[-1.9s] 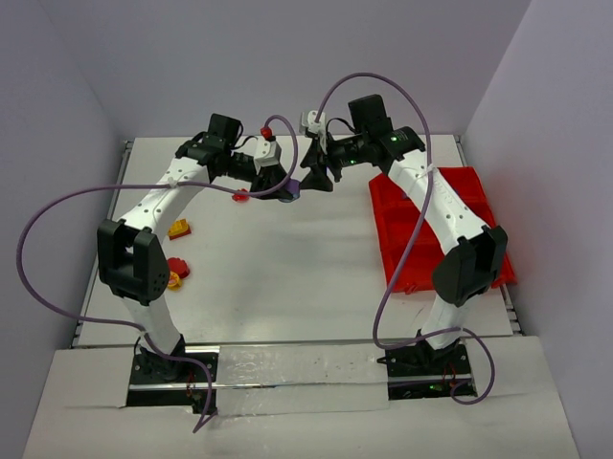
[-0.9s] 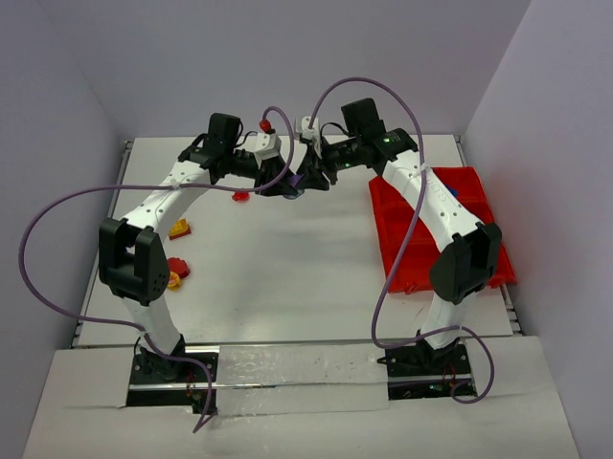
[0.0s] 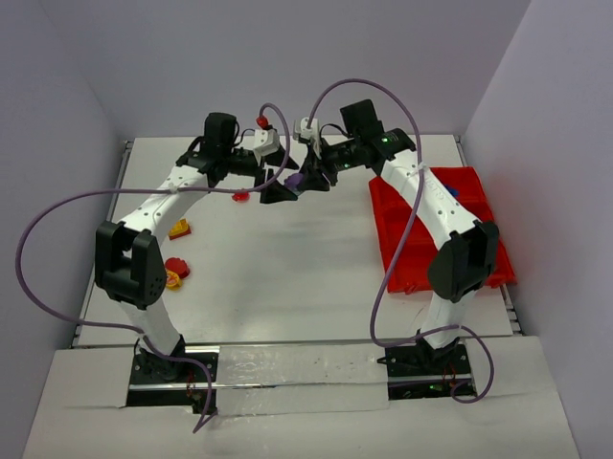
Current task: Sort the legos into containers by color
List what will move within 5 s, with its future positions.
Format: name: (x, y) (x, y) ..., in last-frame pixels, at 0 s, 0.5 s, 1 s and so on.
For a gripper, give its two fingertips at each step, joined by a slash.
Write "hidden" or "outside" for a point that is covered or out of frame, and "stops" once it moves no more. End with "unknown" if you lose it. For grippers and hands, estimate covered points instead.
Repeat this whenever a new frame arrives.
purple lego piece: (294, 184) (379, 173) (412, 185) (408, 188) (389, 193) stops
yellow lego brick: (177, 228) (177, 228) (177, 228) (177, 228) (177, 228) (177, 228) (177, 228) (193, 206) (264, 177) (278, 169) (281, 172)
flat red lego brick: (179, 232) (179, 232) (179, 232) (179, 232) (179, 232) (179, 232) (179, 233) (197, 211) (273, 181) (288, 173) (290, 177)
robot's left gripper: (299, 169)/(298, 196) (253, 149)/(269, 169) (215, 154)/(241, 162) (175, 184)/(202, 189) (167, 206)/(185, 219) (174, 214)/(185, 230) (178, 223)/(182, 229) (187, 206)/(192, 212) (267, 170)/(270, 176) (280, 161)/(281, 167) (284, 165)/(285, 171)
robot's right gripper: (298, 187)/(299, 176) (373, 175)/(378, 166) (414, 182)/(421, 174) (405, 184)/(412, 178) (395, 193)/(416, 178) (391, 170)/(412, 156) (384, 165)/(405, 150) (364, 166)/(382, 151) (306, 177)/(314, 156) (292, 185)/(295, 160) (287, 178)/(288, 169)

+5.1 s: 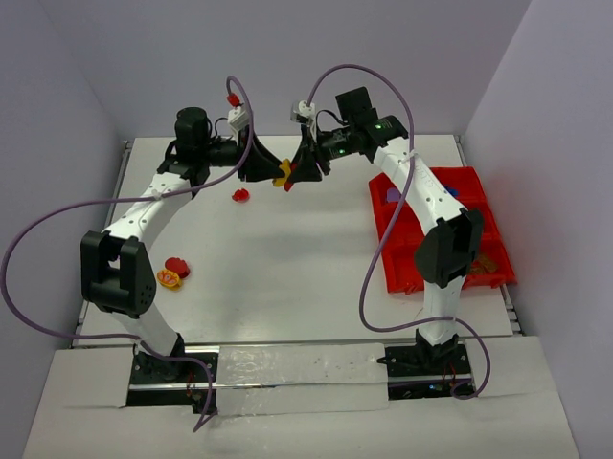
yellow lego brick: (282, 173) (276, 169) (269, 168) (272, 175) (271, 179) (273, 182) (278, 184) (279, 187) (279, 187) (317, 189) (399, 202)
flat red lego brick: (290, 178) (306, 186) (369, 214) (402, 242) hidden (405, 269) stops
robot's left gripper: (284, 166)/(285, 172) (279, 164)/(280, 170) (269, 161)/(272, 168) (272, 169)/(276, 176) (270, 173)/(274, 180) (274, 175)/(277, 181) (280, 176)/(280, 184) (281, 181)/(281, 189) (281, 180)/(281, 189) (263, 163)/(274, 184) (238, 152)/(262, 165)
robot's right gripper: (288, 180)/(288, 170) (301, 187)/(302, 177) (366, 215)/(369, 206) (407, 252)/(411, 243) (418, 259)/(426, 241) (373, 203)/(387, 176) (300, 190)/(305, 165) (282, 193)/(283, 171) (282, 191)/(282, 180) (321, 187)/(324, 178) (404, 203)/(410, 195)

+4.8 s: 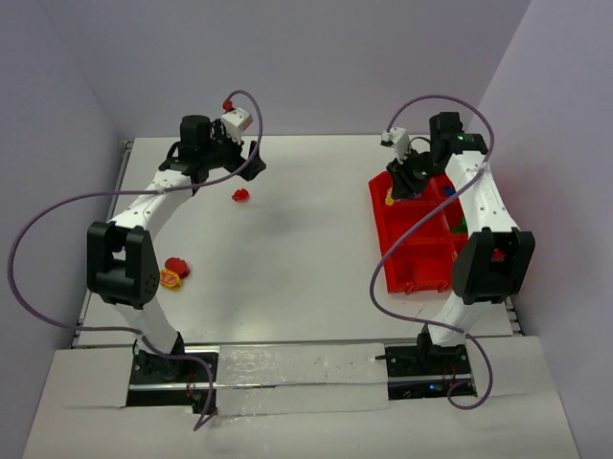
yellow lego brick: (391, 195) (416, 216) (418, 226) (416, 231) stops
robot's left gripper: (243, 150)/(265, 165) (236, 160)/(261, 171) (232, 175)/(255, 183) (228, 189)/(250, 198) (229, 198)/(245, 206) (241, 201)/(241, 201) (239, 184)/(257, 197) (234, 177)/(259, 185) (235, 193)/(255, 196) (235, 192)/(253, 194) (238, 191)/(250, 193)
robot's right gripper: (393, 196)/(399, 189) (416, 216)/(423, 209) (418, 221)/(430, 210) (412, 220)/(433, 204) (399, 183)/(421, 167) (361, 185)/(380, 171) (333, 176)/(350, 170) (333, 172)/(351, 165) stops

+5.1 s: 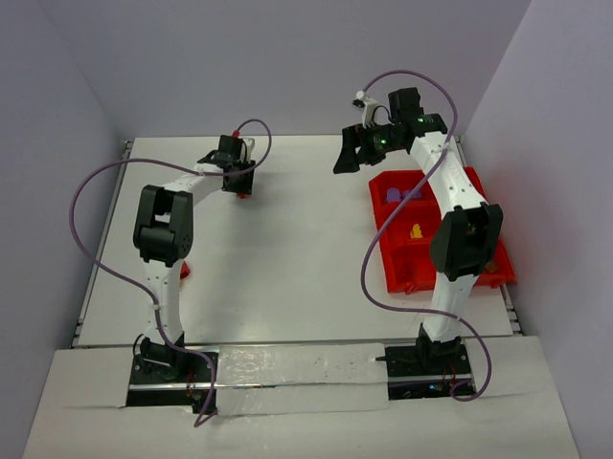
small red lego piece: (242, 192) (260, 184) (283, 181) (303, 187) (305, 188) (354, 204) (408, 253) (426, 257) (427, 262) stops
robot's left gripper: (239, 191)/(250, 193) (253, 191)/(263, 195) (288, 179)/(295, 190) (302, 181)/(308, 194) (305, 181)/(311, 194) (269, 165)/(292, 187) (207, 187)/(234, 200) (163, 224)/(189, 236) (155, 261)/(181, 273) (155, 271)/(182, 281) (161, 276)/(184, 285)
robot's right gripper: (334, 171)/(352, 163) (328, 170)/(343, 164) (317, 174)/(329, 172) (303, 183)/(313, 184) (305, 184)/(306, 184) (347, 196)/(349, 195) (407, 257)/(410, 254) (424, 255)/(427, 252) (416, 261)/(441, 247) (405, 220)/(431, 207) (400, 198)/(426, 188)

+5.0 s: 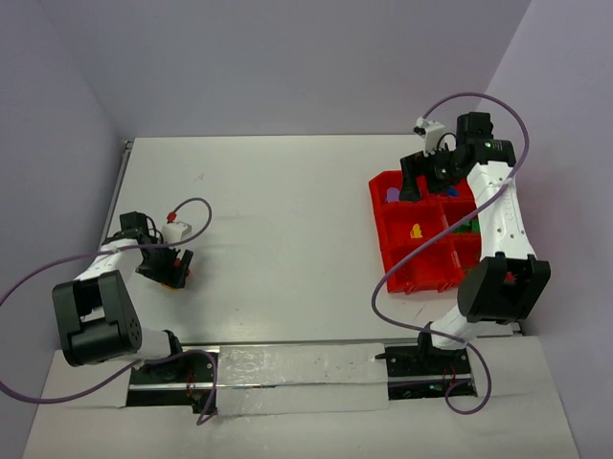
rounded red lego brick: (177, 268) (183, 261) (264, 205) (291, 190) (300, 187) (300, 177) (292, 166) (284, 166) (283, 166) (300, 165) (356, 187)
rounded yellow lego with orange print: (170, 279) (175, 273) (256, 216) (282, 199) (289, 194) (287, 185) (277, 173) (269, 173) (267, 173) (265, 176) (261, 182)
robot's left gripper: (161, 276)/(184, 285) (168, 267)/(185, 275) (247, 192)/(260, 210) (280, 182)/(290, 201) (287, 183)/(297, 203) (267, 172)/(285, 194) (262, 175)/(267, 183) (266, 176)/(268, 182) (270, 172)/(269, 178) (271, 177)/(271, 180) (260, 185)/(264, 188)
robot's right gripper: (400, 198)/(426, 188) (377, 186)/(401, 179) (315, 182)/(331, 182) (292, 186)/(306, 186) (295, 189)/(299, 189) (299, 179)/(303, 179) (291, 165)/(292, 164) (281, 171)/(281, 168) (278, 170)/(278, 167) (283, 174)/(284, 170) (370, 207)/(375, 199)

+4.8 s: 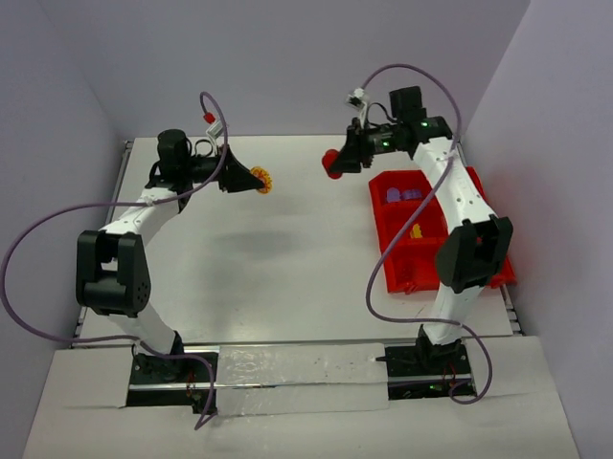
rounded red lego brick: (332, 164) (392, 221) (424, 261) (420, 269) stops
rounded yellow lego with orange print: (261, 180) (263, 185) (264, 188) (266, 190) (273, 190) (281, 193) stops
robot's left gripper: (263, 181)/(264, 183) (261, 187)/(265, 191) (263, 188)/(268, 193) (265, 189)/(270, 194) (276, 189)/(277, 198) (284, 191)/(282, 201) (284, 191)/(282, 201) (285, 188)/(283, 198) stops
robot's right gripper: (328, 170)/(331, 164) (415, 256)/(419, 247) (432, 263)/(436, 253) (428, 257)/(435, 234) (323, 199)/(328, 179) (291, 196)/(292, 175) (285, 194)/(286, 175) (283, 195)/(284, 177) (283, 194)/(284, 177) (283, 197)/(284, 181) (282, 193)/(282, 183)

